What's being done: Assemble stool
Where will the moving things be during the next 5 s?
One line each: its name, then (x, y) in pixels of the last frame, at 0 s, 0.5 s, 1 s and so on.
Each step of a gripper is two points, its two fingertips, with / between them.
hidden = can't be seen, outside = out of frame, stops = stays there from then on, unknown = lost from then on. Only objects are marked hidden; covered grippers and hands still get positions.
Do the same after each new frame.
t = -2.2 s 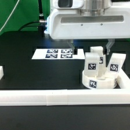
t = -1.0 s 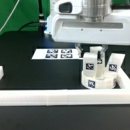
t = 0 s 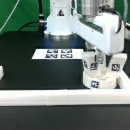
gripper: (92, 56)/(98, 61) (94, 58)/(93, 62) (96, 58)/(91, 63) (100, 44)/(94, 52) (94, 45)/(102, 51) (90, 46)/(109, 50) (85, 49)/(111, 49) (84, 50)/(109, 48) (84, 53)/(106, 48) (84, 57)/(100, 51) (83, 61)/(97, 55)

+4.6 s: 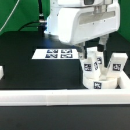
white stool leg: (90, 65) (89, 66) (87, 66) (87, 66) (89, 66) (93, 66) (94, 66) (98, 67) (99, 67) (100, 68) (102, 68)
round white stool seat: (100, 80) (100, 80) (98, 80) (97, 81) (97, 81) (100, 80) stops
white stool leg: (117, 65) (117, 65) (114, 66) (113, 67) (113, 67) (117, 66) (117, 66) (117, 66) (117, 65) (117, 64) (116, 62)
white stool leg: (96, 59) (96, 59) (95, 60) (94, 60) (94, 60) (96, 60) (96, 60) (95, 60) (93, 60) (91, 60) (89, 60)
gripper: (84, 58)/(99, 52) (83, 62)/(97, 55) (85, 62)/(94, 57) (85, 61)/(93, 58) (84, 60)/(96, 59) (87, 59)/(100, 60) (88, 59)/(100, 61) (92, 58)/(99, 62) (96, 59)/(98, 62) (99, 59)/(95, 63) (104, 59)/(97, 64)

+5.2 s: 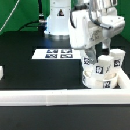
gripper: (105, 56)/(96, 62) (104, 52)/(99, 58) (99, 51)/(109, 55) (95, 52)/(114, 54) (93, 55)/(118, 54) (91, 59)/(116, 55) (90, 60)/(110, 55) (90, 63)/(106, 57) (93, 64)/(103, 61) (92, 63)/(103, 61) (95, 62)/(108, 62)

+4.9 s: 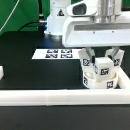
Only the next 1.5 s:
white stool leg: (103, 69) (99, 69) (96, 69) (96, 69)
white stool leg: (114, 62) (116, 63) (117, 64) (117, 64)
white stool leg: (87, 61) (89, 60) (91, 60) (91, 60)
gripper: (95, 63)/(108, 62) (95, 61)/(107, 63) (93, 61)/(105, 64) (88, 49)/(111, 52)

